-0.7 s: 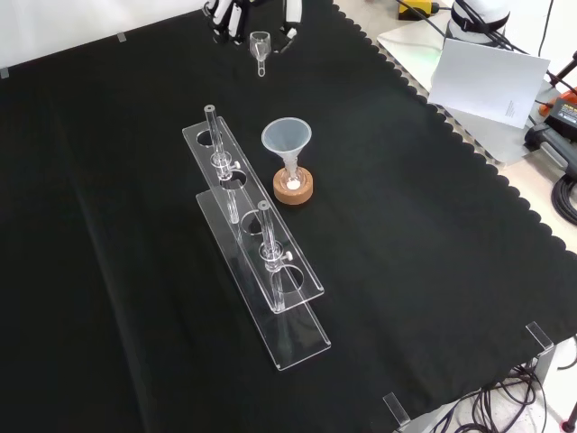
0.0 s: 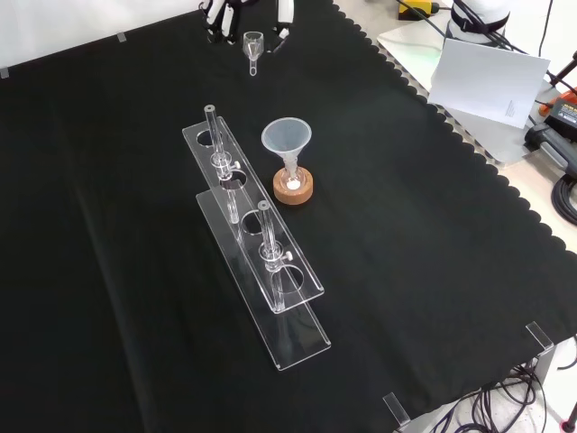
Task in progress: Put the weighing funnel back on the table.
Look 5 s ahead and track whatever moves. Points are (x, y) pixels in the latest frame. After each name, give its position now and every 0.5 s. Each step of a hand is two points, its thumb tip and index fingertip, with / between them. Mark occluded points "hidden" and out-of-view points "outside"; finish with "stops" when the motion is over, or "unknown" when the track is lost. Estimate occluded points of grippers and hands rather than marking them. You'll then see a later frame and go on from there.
clear glass weighing funnel: (253, 49) (246, 42) (238, 36) (220, 55) (213, 77) (209, 99) (208, 117) (208, 125) (208, 130) (208, 133) (207, 137)
five-fingered robot hand: (268, 51)/(232, 41) (261, 46)/(223, 34) (253, 41)/(215, 27) (235, 58)/(200, 48) (227, 79)/(194, 71) (224, 101)/(191, 95) (223, 117)/(190, 112) (222, 125)/(190, 121) (223, 130)/(190, 126) (223, 132)/(190, 128) (223, 134)/(189, 131)

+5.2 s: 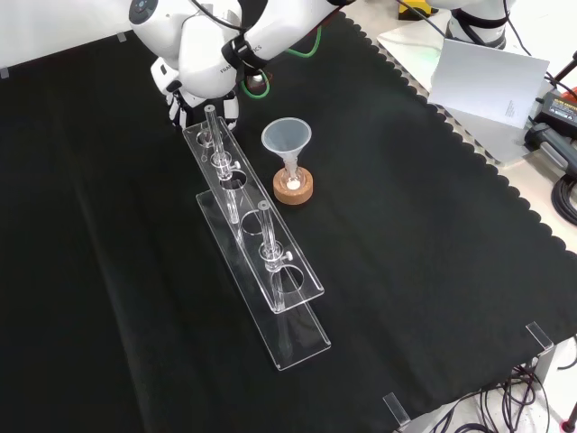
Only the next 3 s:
five-fingered robot hand: (223, 135)/(189, 132) (222, 135)/(189, 132) (221, 134)/(189, 132) (224, 130)/(182, 126) (227, 124)/(174, 120) (231, 111)/(172, 105) (237, 87)/(177, 79)

